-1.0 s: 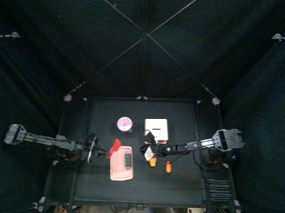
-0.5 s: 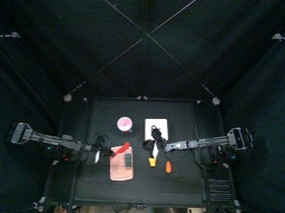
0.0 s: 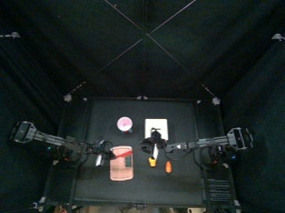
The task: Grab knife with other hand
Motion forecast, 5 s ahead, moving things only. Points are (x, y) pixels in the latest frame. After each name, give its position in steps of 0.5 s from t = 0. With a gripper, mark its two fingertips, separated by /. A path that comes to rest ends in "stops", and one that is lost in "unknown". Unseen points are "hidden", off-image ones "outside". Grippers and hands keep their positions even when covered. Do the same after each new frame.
robot's left gripper: (116, 157)/(116, 160) (117, 158)/(116, 161) (118, 159)/(117, 162) (119, 159)/(118, 163) (119, 159)/(119, 162) (119, 159)/(119, 162) (120, 157)/(119, 160) (119, 151)/(119, 154) (119, 152)/(118, 155) (117, 154)/(117, 156) (116, 153)/(116, 156)
robot's right gripper: (140, 150)/(141, 143) (139, 158)/(140, 148) (137, 158)/(140, 148) (136, 158)/(139, 149) (134, 161)/(136, 152) (132, 158)/(133, 155) (134, 161)/(134, 159) (137, 159)/(138, 157) (138, 157)/(138, 155) (137, 154)/(137, 152) (136, 154)/(136, 152)

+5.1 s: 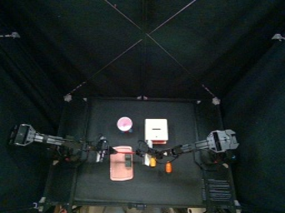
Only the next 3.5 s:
robot's left gripper: (116, 153)/(116, 156) (117, 150)/(115, 159) (117, 147)/(115, 158) (117, 148)/(115, 158) (117, 147)/(116, 155) (117, 150)/(116, 152) stops

